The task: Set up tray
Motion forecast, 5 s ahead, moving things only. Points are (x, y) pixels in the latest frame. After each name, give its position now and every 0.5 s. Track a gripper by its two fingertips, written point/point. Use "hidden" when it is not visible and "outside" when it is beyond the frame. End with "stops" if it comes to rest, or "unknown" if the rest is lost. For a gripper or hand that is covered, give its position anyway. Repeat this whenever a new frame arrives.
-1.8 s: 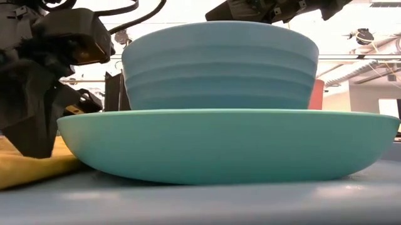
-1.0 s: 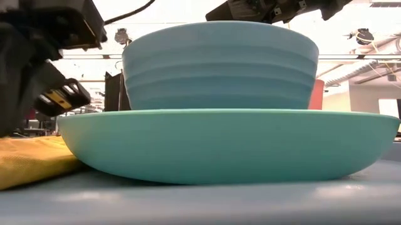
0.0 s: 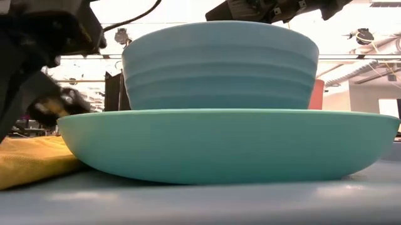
teal plate: (229, 146) (237, 147) stops
blue ribbed bowl: (221, 85) (228, 83) stops
yellow cloth napkin: (36, 162) (37, 166) (38, 166) (38, 165) (38, 164) (39, 169) stops
robot's left gripper: outside outside outside outside outside outside outside outside (24, 118)/(0, 104) (98, 87)/(94, 84) (108, 99)/(108, 100)
robot's right gripper: (201, 16)/(200, 25) (202, 17)/(200, 26) (202, 17)/(200, 26) (202, 17)/(200, 26) (202, 17)/(200, 26) (202, 17)/(200, 26) (202, 18)/(200, 26) (202, 18)/(200, 27) (202, 19)/(201, 27) (202, 19)/(200, 27) (205, 25)/(203, 32)

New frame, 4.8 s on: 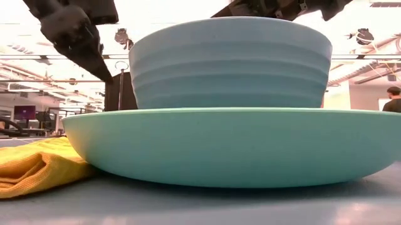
robot's left gripper: (115, 85)/(114, 84) (112, 108)/(113, 109) (110, 116)/(111, 116) (97, 125)/(98, 125) (95, 130)/(96, 131) (95, 130)/(96, 131) (96, 130)/(96, 131) (96, 129)/(97, 131) (95, 136)/(96, 137) (96, 139)/(97, 140) (94, 143)/(95, 145)
robot's right gripper: (203, 22)/(202, 30) (205, 24)/(203, 31) (207, 21)/(204, 28) (207, 22)/(204, 29) (208, 21)/(205, 29) (208, 22)/(205, 29) (208, 21)/(205, 30) (214, 26)/(210, 36) (213, 19)/(209, 29) stops

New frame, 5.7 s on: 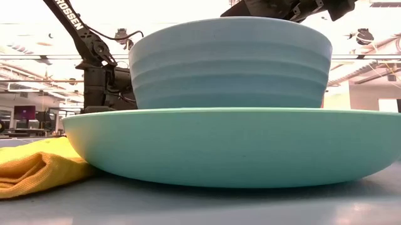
metal fork with orange handle: hidden hidden hidden hidden hidden (101, 104) (84, 104) (67, 104) (50, 110) (35, 139) (30, 137)
robot's left gripper: (95, 144)/(95, 144) (98, 144)/(99, 144) (99, 144)/(99, 144) (104, 139)/(104, 139) (116, 116)/(116, 116) (108, 101)/(108, 101) (109, 95)/(109, 95) (99, 88)/(99, 87) (75, 108)/(76, 107) (43, 139)/(45, 138) (3, 144)/(5, 142)
robot's right gripper: (215, 17)/(211, 28) (215, 16)/(210, 27) (206, 6)/(202, 15) (202, 4)/(198, 11) (198, 3)/(196, 9) (198, 4)/(196, 9) outside outside outside outside outside

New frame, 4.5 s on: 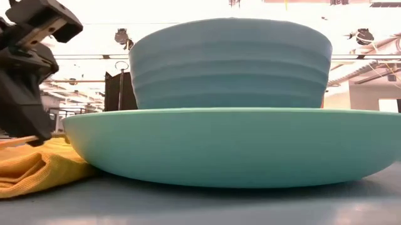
metal fork with orange handle: (35, 139) (30, 137) (30, 141) (32, 146) stops
robot's left gripper: (43, 139)/(45, 138) (3, 144)/(5, 142) outside/(1, 149) outside/(6, 151) outside outside (7, 122)/(16, 115) (107, 54)/(110, 49) (134, 79)/(137, 78) (155, 92)/(157, 90) (166, 115)/(169, 114)
robot's right gripper: outside outside outside outside outside outside outside outside outside outside (239, 9)/(233, 14)

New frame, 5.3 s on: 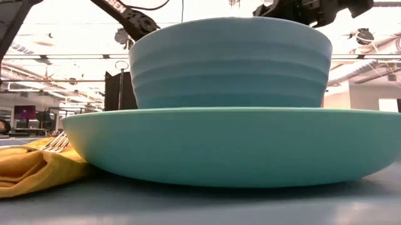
robot's left gripper: (176, 117)/(178, 116) (171, 129)/(171, 129) (174, 137)/(174, 136) (180, 137)/(180, 137) (184, 138)/(184, 138) (184, 139)/(184, 140) (182, 140)/(182, 140) (183, 134)/(185, 135) (183, 131)/(184, 131) (186, 127)/(187, 127) (187, 136)/(187, 136)
robot's right gripper: (234, 33)/(229, 35) (226, 28)/(223, 30) (225, 29)/(223, 32) (225, 29)/(223, 32) (224, 28)/(221, 31) (223, 27)/(221, 30) (223, 25)/(221, 28) (223, 17)/(220, 21) stops

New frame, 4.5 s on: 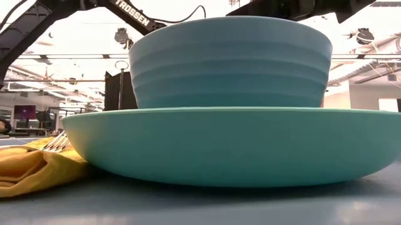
robot's left gripper: (186, 127)/(187, 127) (187, 136)/(187, 136) (192, 135)/(193, 135) (185, 136)/(186, 135) (173, 136)/(173, 136) (167, 134)/(167, 131) (189, 81)/(189, 80) (172, 41)/(172, 39) (153, 24)/(152, 22) (126, 37)/(124, 34) (120, 33)/(117, 30)
robot's right gripper: (221, 17)/(219, 20) (220, 17)/(218, 21) (221, 19)/(218, 22) (221, 18)/(218, 22) (221, 18)/(218, 22) (221, 18)/(218, 22) (223, 27)/(221, 31) (222, 54)/(221, 58) (205, 81)/(204, 83) (203, 108)/(203, 109) (202, 121)/(202, 121)

